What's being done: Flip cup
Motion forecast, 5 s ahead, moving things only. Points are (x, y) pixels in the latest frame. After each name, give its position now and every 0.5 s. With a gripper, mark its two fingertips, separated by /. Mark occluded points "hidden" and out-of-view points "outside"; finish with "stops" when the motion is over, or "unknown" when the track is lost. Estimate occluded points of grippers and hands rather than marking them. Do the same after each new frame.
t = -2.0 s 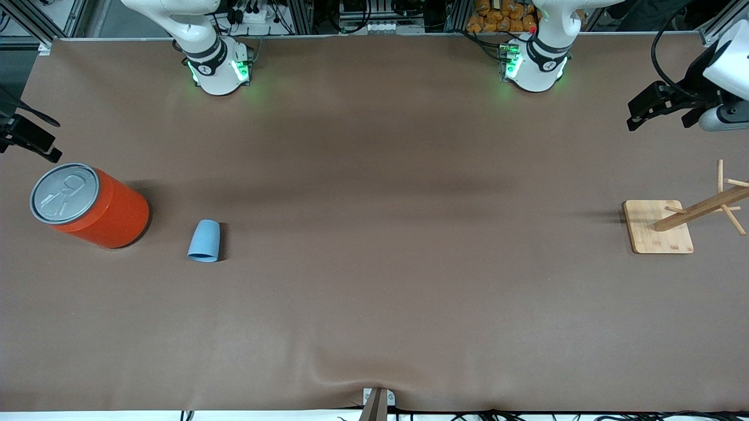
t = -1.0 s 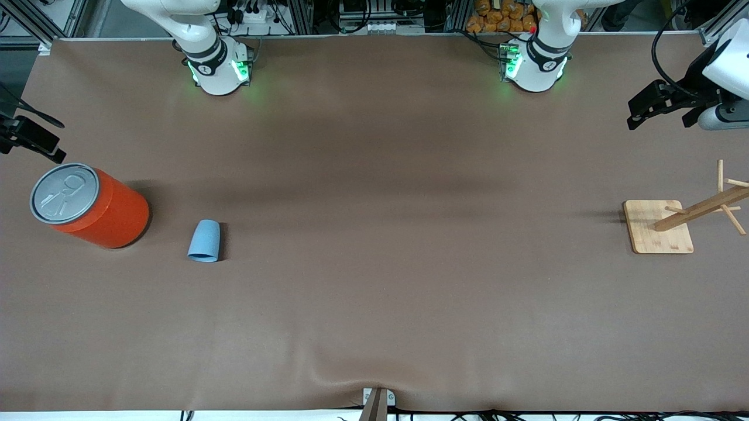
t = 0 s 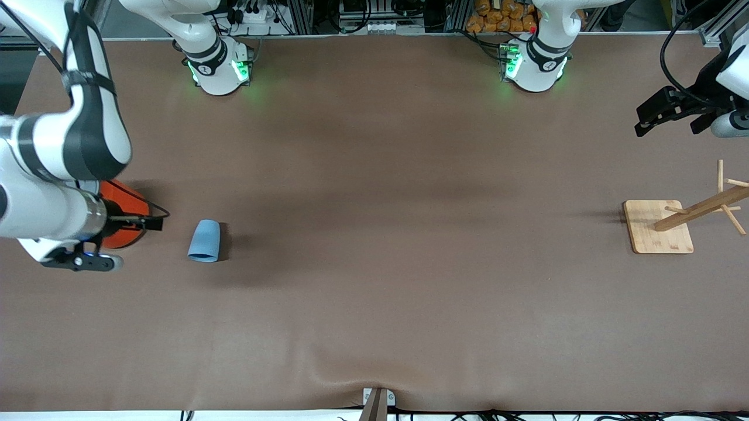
light blue cup: (205, 241) (205, 241) (206, 242) (210, 244) (215, 247) (245, 244) (292, 238) (339, 230) (379, 200) (405, 176) (411, 171)
robot's left gripper: (639, 132)/(690, 130) (637, 135)/(687, 132) (638, 135)/(688, 132) (639, 135)/(689, 132) (635, 140)/(685, 138) (633, 144)/(682, 142) (631, 145)/(681, 143) (632, 145)/(681, 143) (625, 152)/(673, 151) (607, 164)/(654, 164) (550, 181)/(586, 183)
robot's right gripper: (117, 222)/(157, 225) (165, 238)/(197, 240) (183, 232)/(213, 233) (194, 236)/(223, 234) (200, 237)/(223, 235) (219, 247)/(243, 240) (239, 248)/(263, 236) (314, 234)/(329, 213) (373, 211)/(375, 188) (402, 185)/(401, 164) (406, 178)/(405, 159)

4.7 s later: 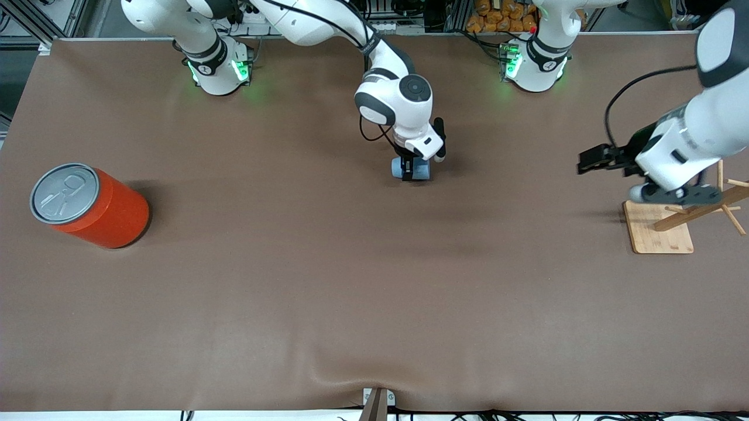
light blue cup: (411, 168) (412, 173) (413, 177) (413, 188) (413, 195) (415, 195) (417, 194) (421, 194) (494, 205) (561, 215) (574, 228)
robot's left gripper: (579, 170)/(621, 172) (530, 200)/(561, 200) (497, 206)/(520, 203) (463, 205)/(482, 199) (445, 206)/(459, 200) (428, 202)/(441, 197) (418, 194)/(428, 191) (420, 196)/(421, 196) (501, 206)/(502, 206) (563, 217)/(564, 217) (564, 231)/(566, 230)
robot's right gripper: (405, 179)/(405, 159) (405, 179)/(404, 158) (399, 185)/(400, 158) (335, 184)/(347, 149) (168, 245)/(199, 215) (56, 234)/(98, 212) (52, 177)/(94, 182) (46, 170)/(87, 175) (7, 159)/(55, 165) (8, 156)/(54, 162) (0, 148)/(46, 155)

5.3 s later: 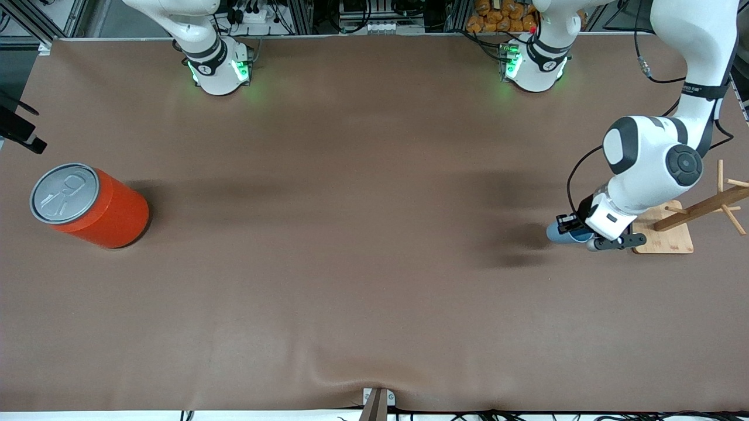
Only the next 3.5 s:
robot's left gripper: (560, 231)/(562, 231) (564, 231)/(565, 231) (557, 233)/(572, 232) (586, 208)/(625, 209) (620, 169)/(668, 172) (625, 130)/(677, 131) (628, 130)/(679, 129) (633, 131)/(684, 131)

